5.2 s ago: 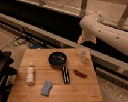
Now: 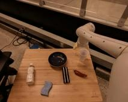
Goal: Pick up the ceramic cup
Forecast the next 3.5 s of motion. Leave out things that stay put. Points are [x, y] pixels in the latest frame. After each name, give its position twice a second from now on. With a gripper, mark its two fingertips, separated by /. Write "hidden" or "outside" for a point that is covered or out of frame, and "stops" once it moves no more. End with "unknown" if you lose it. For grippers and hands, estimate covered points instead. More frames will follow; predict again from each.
clear plastic cup: [83, 55] [83, 55] [83, 55] [83, 55] [83, 55] [81, 55] [79, 54] [80, 52]
robot's right gripper: [75, 49]/[88, 49] [76, 50]/[89, 50] [72, 53]/[84, 52] [71, 54]/[83, 53] [74, 54]/[82, 53] [76, 53]/[81, 53] [77, 51]/[79, 51] [75, 49]/[78, 49]

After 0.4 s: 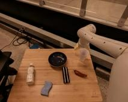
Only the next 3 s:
clear plastic cup: [83, 55] [83, 55] [83, 55] [83, 55] [82, 55] [80, 54] [80, 52]
robot's right gripper: [76, 50]/[89, 50] [73, 52]/[86, 51] [71, 54]/[83, 53] [73, 54]/[83, 53] [76, 53]/[82, 53] [76, 51]/[79, 51] [76, 49]/[79, 49]

